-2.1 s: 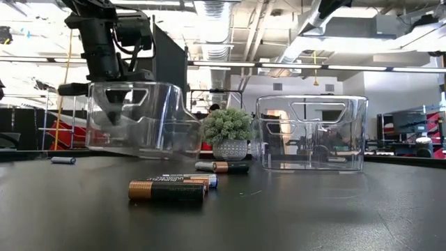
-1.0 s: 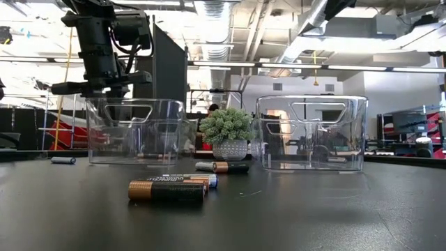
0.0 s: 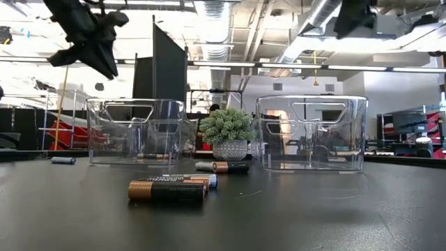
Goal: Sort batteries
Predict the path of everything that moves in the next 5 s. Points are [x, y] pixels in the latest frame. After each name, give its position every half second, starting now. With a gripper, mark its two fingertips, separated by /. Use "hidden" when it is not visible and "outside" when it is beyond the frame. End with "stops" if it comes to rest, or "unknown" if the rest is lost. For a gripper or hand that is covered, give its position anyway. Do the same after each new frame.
left gripper: [111, 79]/[117, 76] [86, 79]/[90, 77] [72, 95]/[76, 93] [71, 102]/[75, 100] [47, 129]/[53, 127] [54, 147]/[71, 144] [70, 141]/[81, 138] [75, 134]/[81, 131] [72, 137]/[75, 135] [76, 141]/[79, 139] [82, 150]/[86, 149]
right gripper: [334, 31]/[338, 39] [370, 76]/[378, 84] [355, 74]/[363, 84] [355, 74]/[363, 84] [354, 74]/[361, 84] [354, 74]/[360, 84] stops

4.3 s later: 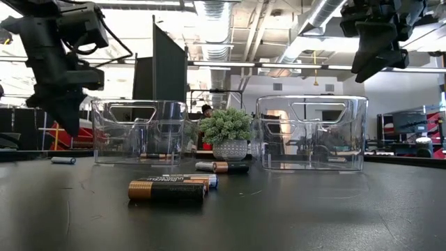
clear plastic bin: [143, 132] [143, 132] [143, 132] [142, 131] [141, 131] [141, 131] [143, 132] [149, 134] [153, 135] stops
gray battery with blue end: [63, 160] [63, 160] [57, 161] [41, 161] [29, 162] stops
left gripper: [73, 137]/[77, 135] [79, 147]/[84, 145] [84, 146]/[90, 144] [88, 130]/[94, 128] [116, 89]/[121, 86] [138, 73]/[141, 71] [146, 98]/[150, 97] [149, 119]/[153, 118] [133, 93]/[137, 92] [67, 71]/[73, 72] [46, 73]/[61, 74]
right gripper: [352, 73]/[358, 82] [352, 73]/[357, 82] [353, 73]/[356, 82] [354, 73]/[356, 82] [354, 73]/[355, 82] [352, 73]/[354, 83] [351, 75]/[352, 83] [350, 75]/[352, 84] [349, 76]/[351, 84] [344, 80]/[347, 87] [344, 80]/[348, 88]

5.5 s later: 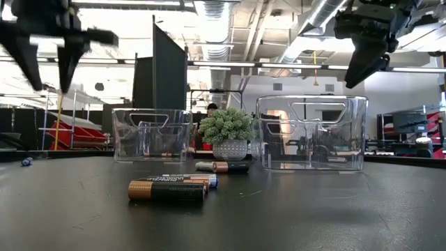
gray battery with blue end: [26, 162] [26, 162] [26, 162] [29, 162] [33, 162] [74, 153] [150, 100] [214, 69] [268, 84] [289, 115] [292, 136]
left gripper: [38, 91]/[65, 93] [37, 144]/[66, 143] [6, 158]/[36, 160] [19, 164]/[43, 165] [29, 165]/[39, 166] [71, 155]/[77, 156] [146, 102]/[151, 102] [211, 72]/[216, 69] [266, 88]/[273, 84] [286, 112]/[293, 108] [287, 122]/[293, 119]

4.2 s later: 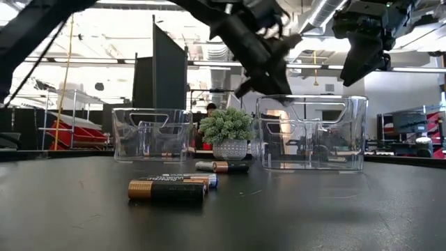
clear plastic bin: [153, 135] [153, 135] [153, 135] [153, 135] [153, 135] [153, 135] [153, 135] [153, 135] [153, 135] [151, 135] [139, 133]
gray battery with blue end: [288, 102] [291, 123] [293, 144] [297, 161] [302, 162] [307, 163] [308, 163] [305, 163] stops
black and copper battery: [157, 155] [157, 155] [157, 155] [157, 155] [157, 155] [157, 155] [157, 155] [157, 155] [157, 155] [156, 155] [148, 155]
left gripper: [286, 106]/[293, 102] [287, 116]/[293, 113] [288, 126]/[294, 123] [283, 124]/[288, 121] [239, 84]/[244, 80] [188, 65]/[193, 61] [168, 62]/[172, 57] [161, 88]/[166, 84] [156, 120]/[161, 117] [152, 133]/[156, 130] [137, 130]/[141, 128]

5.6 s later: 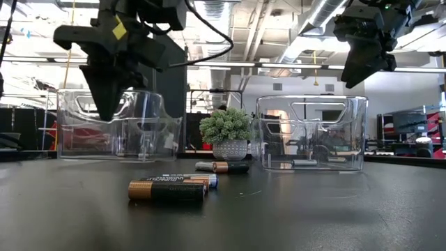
left gripper: [105, 121]/[110, 119] [100, 120]/[105, 119] [106, 106]/[111, 104] [120, 82]/[124, 79] [129, 51]/[133, 48] [130, 32]/[133, 28] [131, 47]/[134, 43] [131, 62]/[135, 59] [133, 70]/[136, 66] stops
right gripper: [341, 81]/[348, 89] [341, 81]/[348, 89] [341, 81]/[348, 89] [341, 81]/[348, 89] [340, 86]/[348, 92] [336, 101]/[348, 104] [334, 119]/[347, 122] [331, 138]/[347, 139] [332, 152]/[348, 153] [333, 156]/[349, 156] [336, 156]/[345, 156]

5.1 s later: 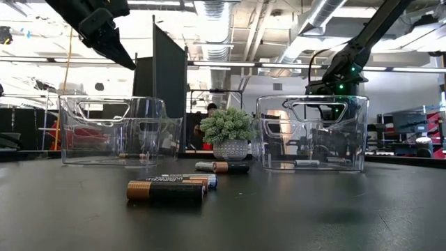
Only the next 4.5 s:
gray battery: hidden hidden hidden [337, 89] [309, 84] [291, 111] [291, 147] [291, 158] stops
right gripper: [337, 156]/[344, 156] [339, 153]/[345, 153] [347, 138]/[352, 138] [343, 105]/[347, 106] [308, 85]/[313, 86] [291, 112]/[295, 113] [292, 147]/[296, 148] [292, 152]/[296, 153] [288, 126]/[292, 125] [286, 105]/[290, 103]

